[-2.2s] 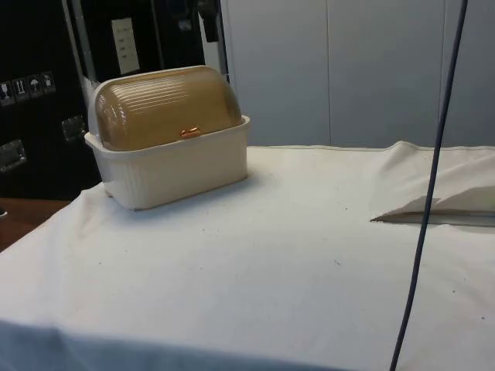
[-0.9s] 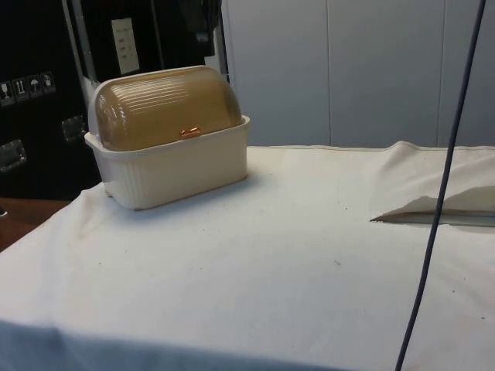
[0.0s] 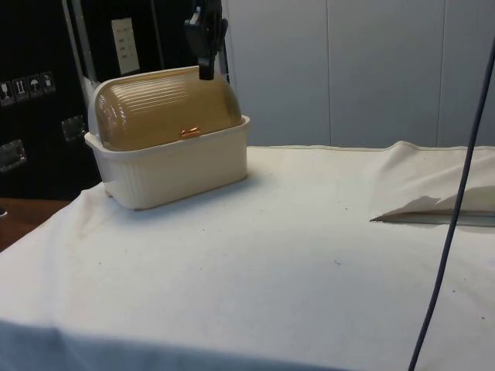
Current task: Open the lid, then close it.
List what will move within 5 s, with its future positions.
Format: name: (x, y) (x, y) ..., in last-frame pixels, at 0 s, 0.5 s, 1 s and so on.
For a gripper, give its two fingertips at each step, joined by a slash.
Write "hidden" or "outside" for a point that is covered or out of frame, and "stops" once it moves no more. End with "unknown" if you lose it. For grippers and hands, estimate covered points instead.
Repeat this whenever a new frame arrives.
black robot gripper: (206, 79)/(207, 78) (203, 98)/(205, 97) (201, 117)/(203, 116) (199, 132)/(201, 132) (200, 143)/(202, 143) (205, 150)/(207, 150) (206, 153)/(208, 152) (204, 152)/(206, 151) stops

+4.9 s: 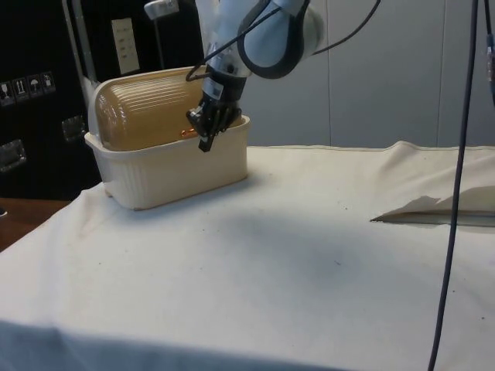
transparent amber lid: (169, 108) (169, 108) (169, 108) (167, 107) (164, 104) (161, 98) (165, 92) (164, 91) (163, 92) (163, 94) (162, 96)
black robot gripper: (203, 151)/(205, 150) (202, 146)/(204, 145) (201, 142)/(203, 141) (194, 139)/(197, 138) (189, 133)/(191, 132) (183, 119)/(186, 118) (179, 103)/(182, 102) (175, 95)/(177, 94) (170, 89)/(173, 88) (165, 78)/(168, 78) (160, 67)/(162, 66)

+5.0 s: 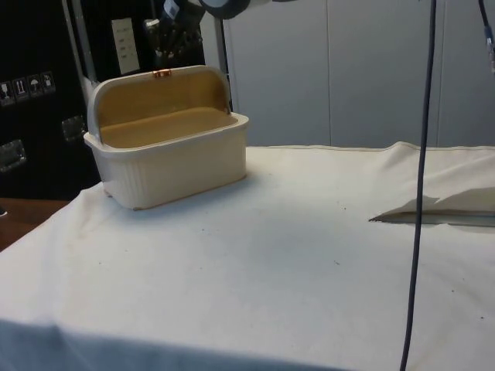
black robot gripper: (160, 67)/(162, 66) (155, 56)/(158, 55) (165, 53)/(167, 53) (168, 54)/(170, 54) (160, 54)/(162, 53) (158, 62)/(161, 61) (158, 67)/(160, 66) (158, 72)/(160, 71) (159, 76)/(161, 75) (161, 84)/(164, 83) (167, 91)/(170, 91)

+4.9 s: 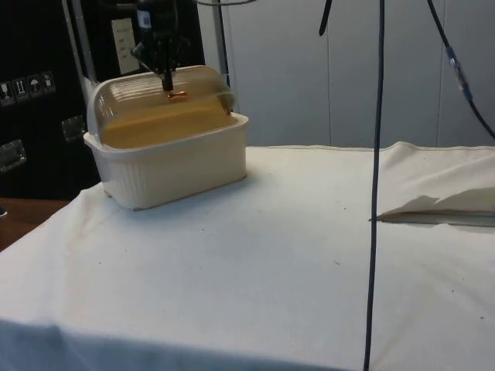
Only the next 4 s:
transparent amber lid: (166, 92) (168, 108) stops
black robot gripper: (167, 90)/(169, 90) (169, 96)/(171, 95) (168, 100)/(170, 100) (170, 104)/(172, 104) (165, 110)/(168, 109) (165, 114)/(168, 113) (169, 117)/(172, 117) (177, 117)/(180, 116) (184, 117)/(187, 116)

